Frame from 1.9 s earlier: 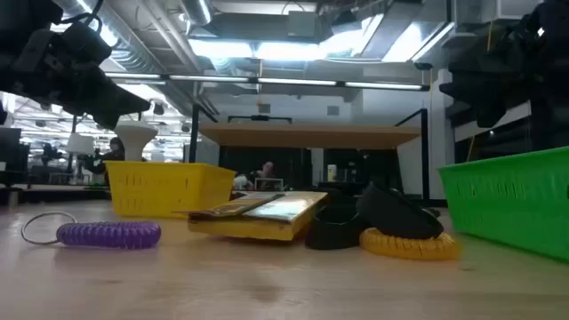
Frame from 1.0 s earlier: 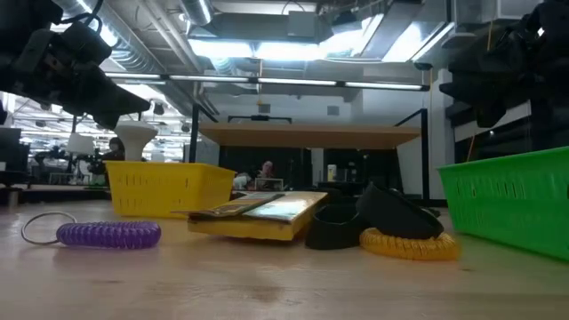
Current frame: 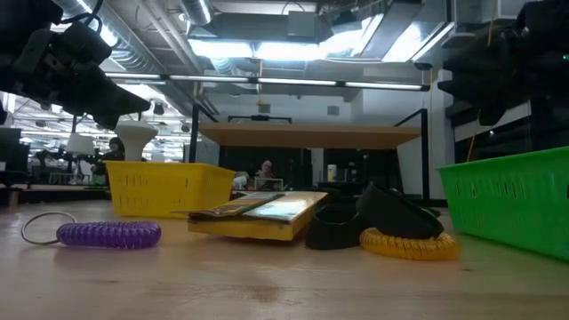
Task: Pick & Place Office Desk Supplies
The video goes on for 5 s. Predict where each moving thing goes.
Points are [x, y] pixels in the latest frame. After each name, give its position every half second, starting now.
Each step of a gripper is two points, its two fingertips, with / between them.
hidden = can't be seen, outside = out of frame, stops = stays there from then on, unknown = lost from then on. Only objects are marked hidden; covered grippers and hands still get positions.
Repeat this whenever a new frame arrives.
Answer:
robot's left gripper: [143, 114]/[143, 114] [143, 114]/[143, 114] [146, 112]/[145, 112] outside outside outside outside outside outside outside [245, 88]/[211, 85]
robot's right gripper: [443, 63]/[438, 83] [442, 55]/[439, 82] [450, 12]/[442, 39] outside outside outside outside outside outside outside outside

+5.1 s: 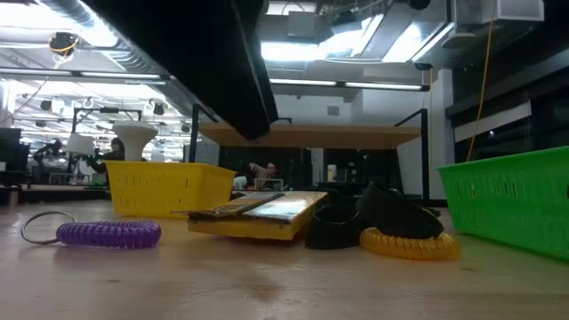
yellow crayon box: [258, 215] [258, 215] [258, 214] [262, 202] [284, 142] hidden hidden hidden hidden hidden hidden
robot's left gripper: [239, 95]/[200, 98] [222, 174]/[174, 217] [215, 208]/[197, 251] [226, 228]/[225, 229] [264, 76]/[265, 75] outside outside outside outside outside outside

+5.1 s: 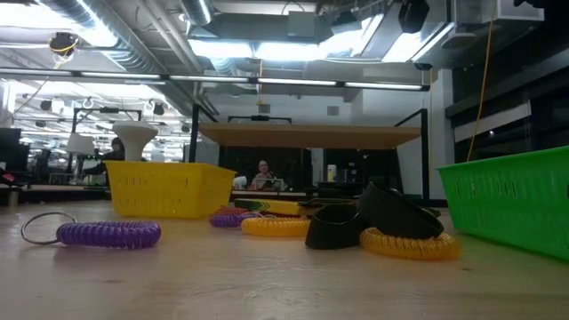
robot's left gripper: outside outside outside outside outside [95, 15]/outside [287, 22]/outside [314, 90]/[335, 80] [333, 152]/[357, 155] [307, 173]/[328, 184] [302, 178]/[321, 193]

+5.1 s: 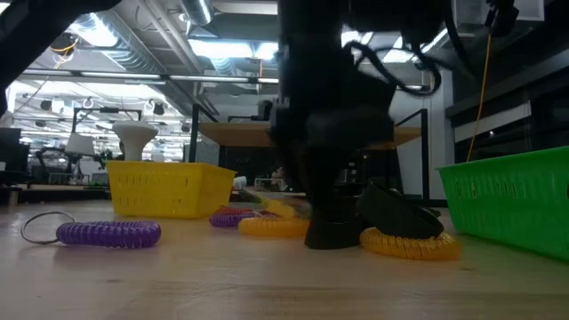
yellow crayon box: [292, 205] [281, 204] [279, 208] [279, 208] [279, 208] [279, 208] [279, 208] [288, 192] [310, 154] [322, 87] [242, 37]
black wristband: [338, 227] [338, 227] [338, 227] [338, 227] [338, 227] [337, 226] [330, 223] [320, 219] stops
robot's left gripper: [300, 191]/[319, 209] [293, 186]/[311, 203] [301, 137]/[322, 147] [293, 153]/[315, 168] [303, 146]/[326, 161] [286, 204]/[300, 236] [305, 196]/[321, 224] [312, 209]/[321, 226] [323, 199]/[323, 200] [325, 46]/[325, 46] outside
robot's right gripper: outside outside outside [451, 17]/[456, 44] [436, 20]/[444, 47] [431, 16]/[438, 45] [432, 15]/[439, 44] [432, 15]/[439, 44] [432, 12]/[438, 42] outside/[429, 27] outside/[427, 30]

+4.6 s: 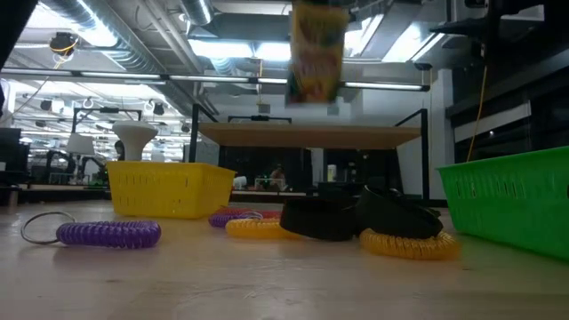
yellow crayon box: [317, 52] [223, 34] [122, 23] [18, 45] [3, 68] hidden hidden hidden [130, 4] hidden hidden
robot's left gripper: [322, 17]/[322, 17] outside outside outside outside outside outside outside outside outside outside
robot's right gripper: outside/[429, 27] [424, 1]/[426, 31] [414, 7]/[418, 37] [400, 22]/[406, 50] [385, 24]/[393, 52] [379, 8]/[385, 38] outside/[381, 24] outside/[380, 24] outside/[381, 22] outside/[380, 25] [364, 7]/[371, 38]

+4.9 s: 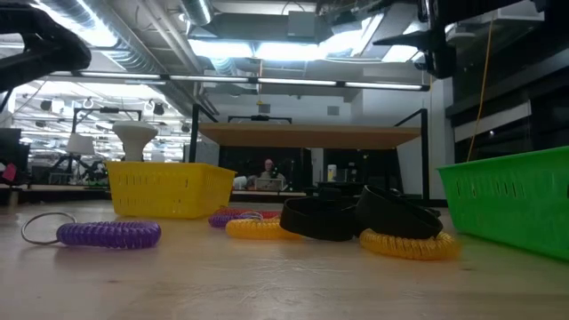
yellow crayon box: hidden hidden hidden [117, 81] [69, 64] hidden hidden hidden hidden hidden hidden
robot's left gripper: outside outside outside [110, 89]/[110, 89] [59, 32]/[58, 31] outside outside outside outside outside outside
robot's right gripper: [365, 11]/[372, 41] outside/[368, 28] outside/[368, 28] outside/[367, 27] outside/[367, 27] outside/[368, 28] outside/[368, 28] outside/[368, 28] outside/[368, 30] stops

